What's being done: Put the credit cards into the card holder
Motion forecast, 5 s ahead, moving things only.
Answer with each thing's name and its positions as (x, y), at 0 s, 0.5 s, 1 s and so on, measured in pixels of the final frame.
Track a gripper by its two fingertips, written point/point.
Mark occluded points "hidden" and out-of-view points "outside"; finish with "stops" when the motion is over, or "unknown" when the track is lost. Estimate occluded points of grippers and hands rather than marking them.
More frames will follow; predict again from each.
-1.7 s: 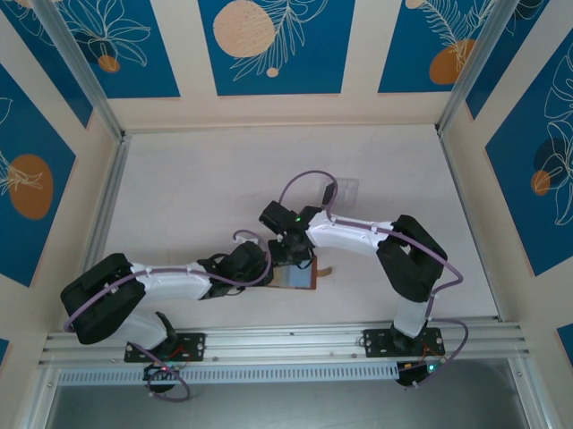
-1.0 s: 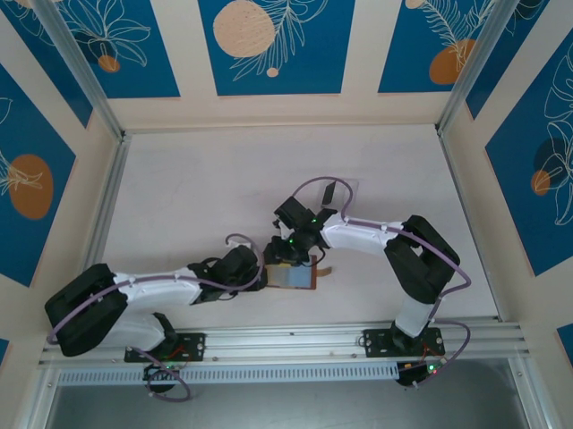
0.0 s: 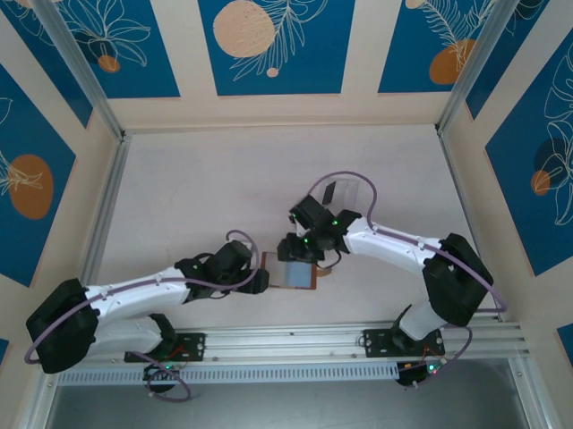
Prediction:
robot's left gripper: (244, 276)/(264, 278) (253, 273)/(272, 278) (253, 273)/(271, 277) (259, 266)/(276, 269) stops
robot's right gripper: (281, 258)/(293, 258) (309, 280)/(320, 281) (313, 264)/(324, 264) (324, 208)/(336, 210) (337, 182)/(343, 183) (332, 188)/(338, 188) (332, 191)/(338, 192) (333, 192)/(340, 192) (328, 194)/(338, 193) (332, 193)/(341, 192) (338, 190)/(345, 190)

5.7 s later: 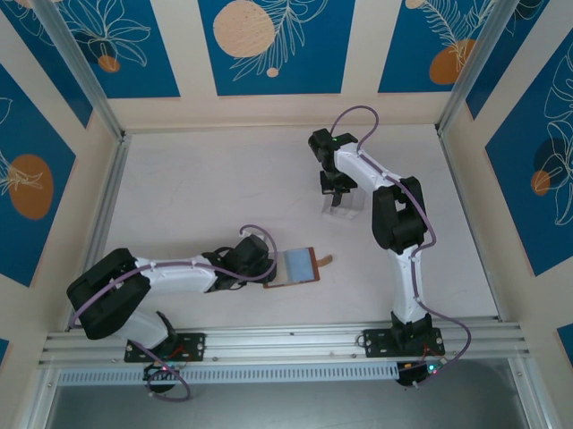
robot's right gripper: (343, 191)/(344, 191) (344, 191)/(345, 191) (342, 189)/(348, 188) (339, 194)/(348, 192) (341, 199)/(349, 198) (347, 198)/(352, 197) stops

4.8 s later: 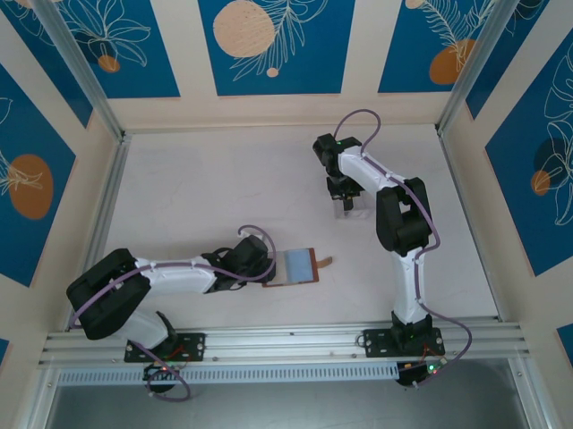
clear plastic card stand: (355, 199) (355, 199) (355, 199) (353, 199) (338, 200) (327, 204) (319, 210) (312, 215) stops
black credit card: (347, 198) (346, 198) (346, 198) (344, 198) (329, 197) (318, 201) (310, 207) (302, 214) stops
robot's left gripper: (258, 267)/(271, 268) (258, 267)/(271, 268) (257, 267)/(270, 267) (245, 260)/(260, 260) (249, 248)/(265, 248) (278, 230)/(286, 230) (304, 218)/(304, 218) (306, 214)/(306, 214) (304, 213)/(304, 213) (299, 211)/(299, 211) (297, 211)/(297, 211)
robot's right gripper: (351, 196)/(354, 195) (351, 196)/(352, 196) (351, 194)/(356, 193) (373, 191)/(381, 193) (361, 195)/(362, 195) (337, 207)/(338, 207) (333, 209)/(334, 209) stops

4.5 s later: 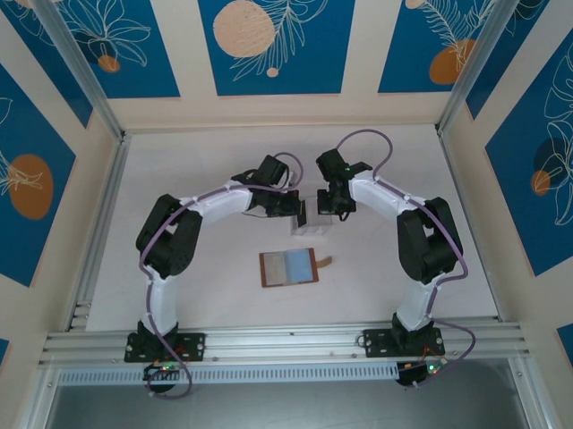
clear plastic card stand: (312, 215) (312, 215) (312, 215) (312, 215) (312, 215) (312, 215) (313, 216) (318, 218) (321, 219) stops
black credit card: (302, 214) (302, 214) (302, 214) (302, 214) (302, 214) (302, 214) (304, 215) (310, 216) (314, 217) stops
robot's left gripper: (299, 211)/(299, 211) (297, 211)/(297, 211) (301, 211)/(301, 211) (303, 212)/(303, 212) (304, 212)/(304, 212) (305, 213)/(305, 213) (308, 213)/(308, 213) (313, 215)/(313, 215) (316, 216)/(316, 216) stops
robot's right gripper: (329, 211)/(330, 211) (329, 211)/(330, 211) (329, 211)/(330, 211) (329, 211)/(330, 211) (329, 211)/(330, 211) (329, 211)/(330, 211) (330, 212)/(332, 212) (334, 216)/(338, 216) (333, 216)/(341, 216) stops

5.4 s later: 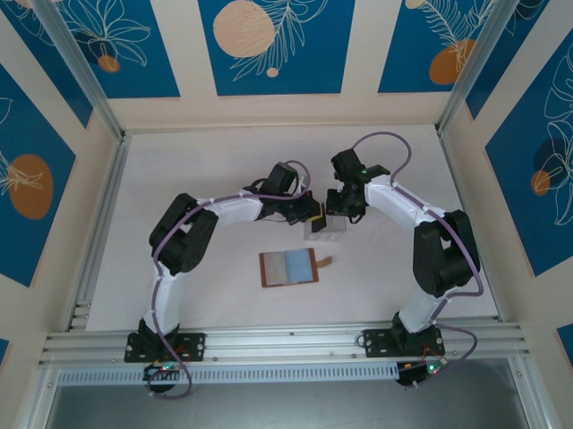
black credit card: (319, 218) (319, 218) (319, 218) (319, 219) (319, 219) (318, 219) (320, 217) (329, 210) (344, 210) (342, 218) (335, 217)
robot's left gripper: (323, 215)/(323, 215) (324, 215)/(324, 215) (323, 216)/(323, 216) (322, 218)/(322, 218) (322, 218)/(322, 218) (322, 218)/(322, 218) (318, 216)/(318, 216) (316, 211)/(316, 211) (312, 217)/(312, 217) (309, 220)/(309, 220) (306, 223)/(306, 223)
robot's right gripper: (332, 211)/(341, 212) (329, 213)/(338, 215) (324, 212)/(331, 214) (323, 215)/(328, 217) (322, 216)/(326, 217) (322, 216)/(323, 216) (322, 212)/(323, 212) (331, 205)/(332, 205) (349, 204)/(350, 204) (347, 213)/(348, 213) (341, 214)/(342, 215)

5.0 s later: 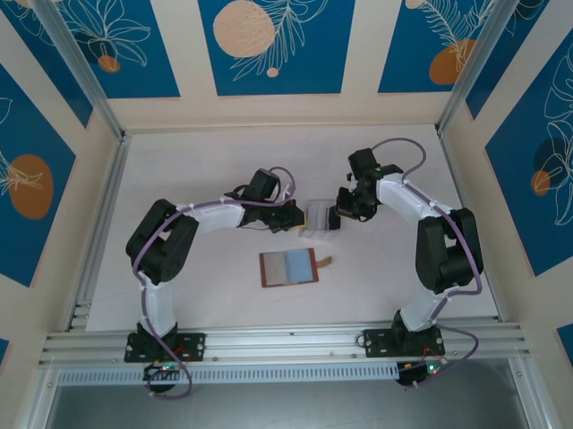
black credit card: (335, 217) (333, 217) (332, 216) (330, 216) (332, 206) (299, 230) (290, 245) (290, 251) (290, 251) (289, 256) (287, 259)
robot's left gripper: (306, 223)/(306, 223) (305, 223)/(305, 223) (304, 227)/(305, 227) (305, 227)/(305, 227) (294, 219)/(296, 218) (270, 265)/(277, 265) stops
robot's right gripper: (341, 214)/(342, 214) (337, 214)/(341, 215) (333, 212)/(337, 213) (331, 214)/(332, 214) (334, 202)/(335, 202) (301, 235)/(301, 235) (289, 244)/(290, 244) (292, 250)/(293, 250) (293, 250)/(293, 250) (291, 255)/(292, 255) (292, 260)/(293, 260)

